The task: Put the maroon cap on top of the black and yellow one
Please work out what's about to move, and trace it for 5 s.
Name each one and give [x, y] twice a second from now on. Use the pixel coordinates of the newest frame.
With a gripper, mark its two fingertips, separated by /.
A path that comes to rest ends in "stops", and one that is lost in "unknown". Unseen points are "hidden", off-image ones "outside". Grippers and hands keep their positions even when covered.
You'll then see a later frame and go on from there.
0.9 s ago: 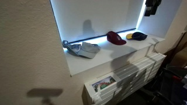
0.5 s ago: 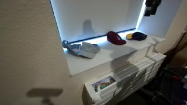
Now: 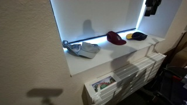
gripper: [152, 15]/[147, 16] outside outside outside outside outside outside [130, 4]/[116, 3] [130, 3]/[116, 2] [126, 20]/[116, 18] [129, 25]/[120, 23]

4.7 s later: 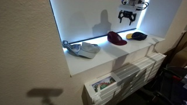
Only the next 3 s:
gripper: [129, 25]/[121, 23] [126, 26]/[119, 23] [121, 32]/[117, 28] [120, 32]/[117, 28] [124, 34]/[122, 31] [123, 35]/[121, 31] [123, 35]/[120, 31]

